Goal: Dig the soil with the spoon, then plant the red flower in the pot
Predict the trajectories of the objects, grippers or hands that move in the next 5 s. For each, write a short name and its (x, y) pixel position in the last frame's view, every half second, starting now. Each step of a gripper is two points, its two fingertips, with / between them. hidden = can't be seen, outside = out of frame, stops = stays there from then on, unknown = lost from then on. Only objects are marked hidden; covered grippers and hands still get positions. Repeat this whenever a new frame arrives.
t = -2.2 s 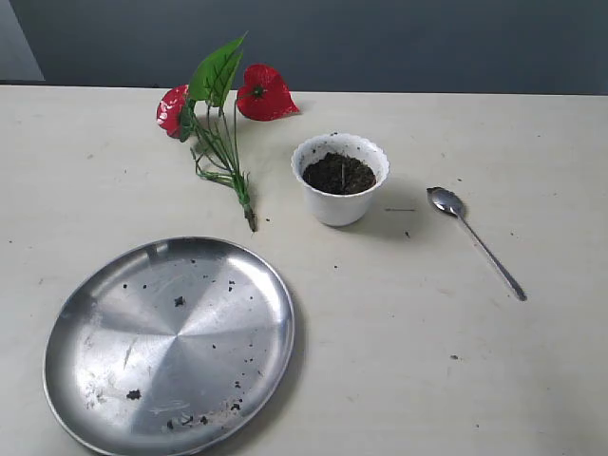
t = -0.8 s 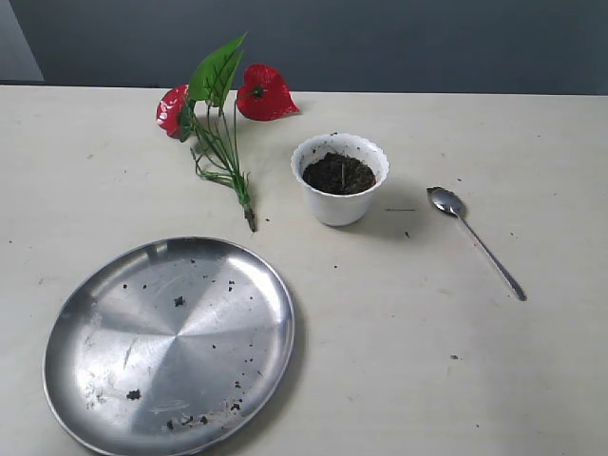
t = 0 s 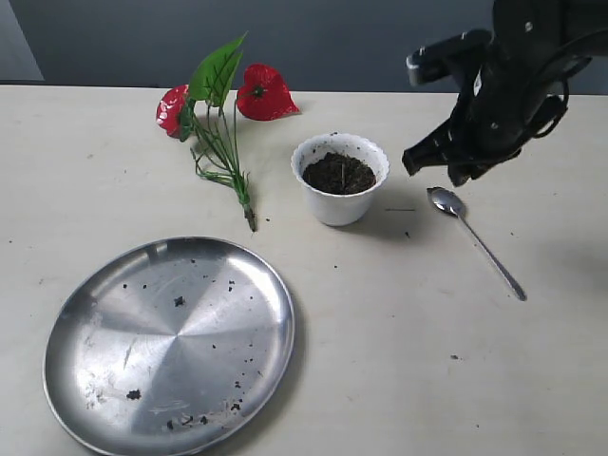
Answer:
metal spoon: (475, 239) (475, 239) (475, 239) (475, 239) (472, 230) (490, 183) hidden (398, 103) (395, 114) (390, 118) (385, 123)
robot's right gripper: (455, 179)/(473, 172) (458, 238)/(485, 226) (457, 227)/(484, 224) (459, 240)/(485, 235) (463, 241)/(467, 240) (503, 140)/(505, 138) (428, 1)/outside (406, 98)/(404, 96) (375, 129)/(373, 127) (414, 86)/(412, 84) (384, 123)/(382, 121)

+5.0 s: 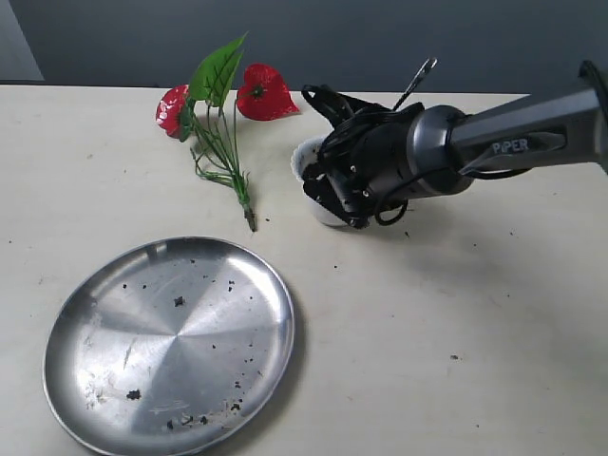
metal spoon: (385, 123) (391, 105) (361, 117) (270, 209) (188, 318) (187, 347) (181, 334) stops
robot's right gripper: (384, 123)/(382, 121) (383, 118)/(381, 116) (392, 98)/(391, 96) (302, 183)/(303, 181) (188, 342)/(190, 339) (178, 335)/(180, 332) (158, 281)/(174, 266) (179, 156)/(214, 143) (205, 143)/(236, 126) (216, 166)/(250, 147) (231, 185)/(262, 165)

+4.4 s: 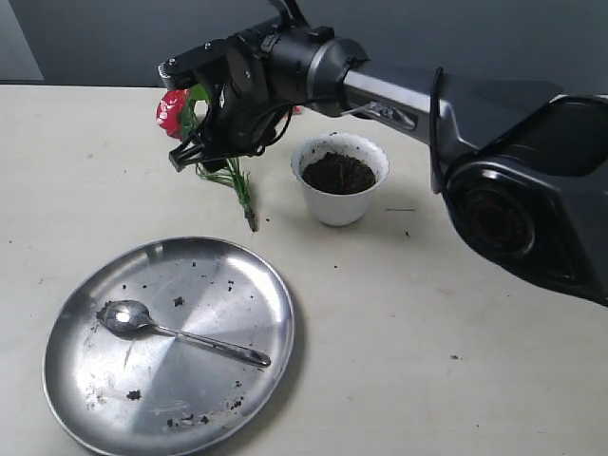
red flower with green leaves: (224, 122) (224, 122) (224, 122) (224, 122) (222, 120) (210, 89) (206, 4) (287, 14) (337, 24) (396, 31) (356, 43)
robot's right gripper: (209, 166)/(243, 146) (231, 182)/(263, 161) (226, 182)/(258, 162) (215, 168)/(247, 150) (210, 164)/(241, 147) (205, 129)/(207, 129) outside outside (339, 35)/(341, 35) (386, 49)/(388, 49) (341, 65)/(342, 65)

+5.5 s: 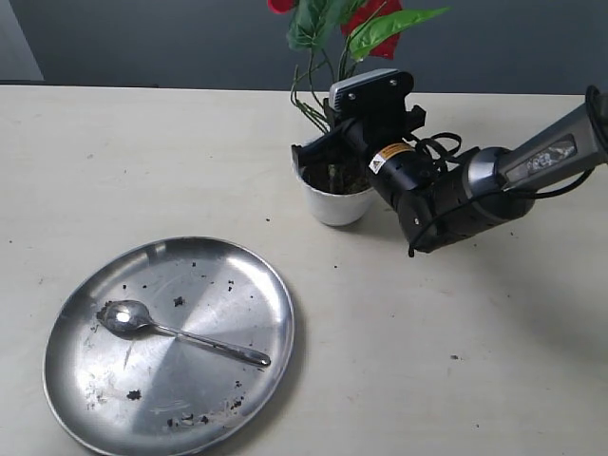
red flower with green leaves: (353, 66) (361, 72) (363, 74) (344, 74) (345, 74) (347, 74) (348, 74) (335, 76) (326, 79) (321, 82) (300, 84)
robot's right gripper: (327, 106)/(329, 105) (334, 117)/(335, 117) (334, 125)/(336, 124) (327, 141)/(329, 141) (329, 148)/(330, 147) (330, 152)/(331, 151) (330, 152)/(331, 152) (322, 157)/(324, 156) (322, 158)/(323, 158) (328, 204)/(341, 198) (325, 181)/(342, 173)

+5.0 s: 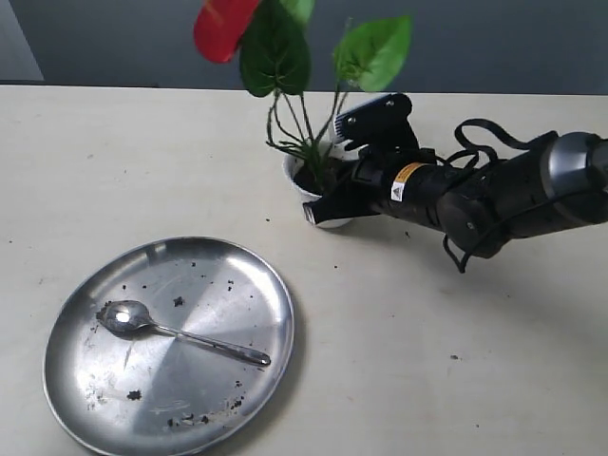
red flower with green leaves: (300, 84) (284, 85) stops
robot's right gripper: (325, 181)/(342, 173) (329, 164)/(344, 157) (437, 129)/(437, 129) (505, 210)/(505, 210) (515, 219)/(515, 219) outside outside outside stops

